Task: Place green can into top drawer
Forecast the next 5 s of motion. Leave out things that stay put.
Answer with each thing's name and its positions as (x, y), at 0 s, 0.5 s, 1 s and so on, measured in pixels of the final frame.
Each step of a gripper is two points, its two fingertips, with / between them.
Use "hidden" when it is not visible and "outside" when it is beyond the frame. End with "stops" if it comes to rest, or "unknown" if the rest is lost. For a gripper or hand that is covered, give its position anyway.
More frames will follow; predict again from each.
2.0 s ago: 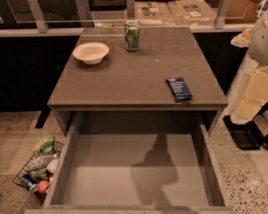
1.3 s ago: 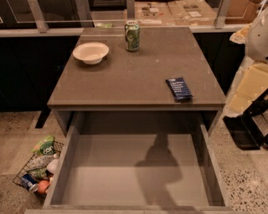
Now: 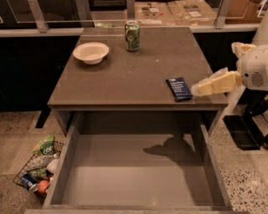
robot gripper with yellow fingers: (193, 90)/(233, 45) (187, 78)/(231, 38) (181, 66)/(228, 32) (171, 56)/(218, 27) (149, 49)/(195, 28) (128, 42)/(172, 28) (120, 41)/(163, 29) (117, 42)/(160, 28) (119, 42)/(160, 27) (121, 41)/(162, 25) (119, 38)/(158, 24)

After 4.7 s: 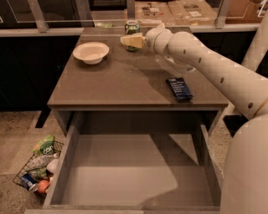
green soda can: (132, 36) (132, 36) (132, 36) (131, 36) (129, 36) (127, 36) (125, 37) (125, 35) (126, 25) (129, 12) (138, 3)
robot gripper with yellow fingers: (122, 40)/(162, 25) (117, 37)/(156, 23) (114, 36)/(152, 24) (114, 36)/(146, 26) (117, 36)/(135, 29) (117, 36)/(133, 30) (116, 36)/(130, 30) (116, 34)/(129, 29) (116, 24)/(129, 18) (117, 11)/(130, 6) (125, 1)/(139, 0)

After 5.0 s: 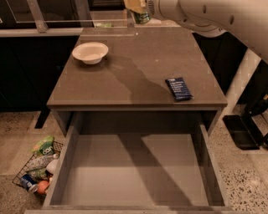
green soda can: (138, 3) (145, 2) (151, 2) (156, 1) (158, 21) (159, 52) (160, 82) (159, 89) (157, 107) (147, 129) (138, 135)
robot gripper with yellow fingers: (125, 1)/(139, 0) (133, 0)/(147, 0) (138, 0)/(153, 0) (143, 0)/(158, 0) (145, 21)/(161, 17) (146, 53)/(163, 43) (147, 85)/(164, 69) (147, 92)/(164, 76) (146, 111)/(162, 95) (139, 133)/(151, 117) (131, 139)/(143, 124)

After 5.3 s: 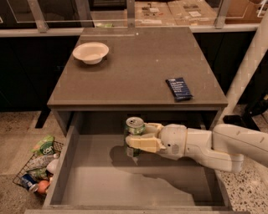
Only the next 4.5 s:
green soda can: (134, 137) (132, 139) (126, 141) (120, 145) (116, 151) (114, 158) (111, 164) (109, 166) stops
robot gripper with yellow fingers: (127, 140)/(139, 126) (125, 143)/(136, 128) (120, 147)/(129, 129) (114, 152)/(121, 132) (109, 158)/(117, 138) (107, 165)/(115, 145) (103, 171)/(112, 150) (102, 173)/(111, 153) stops

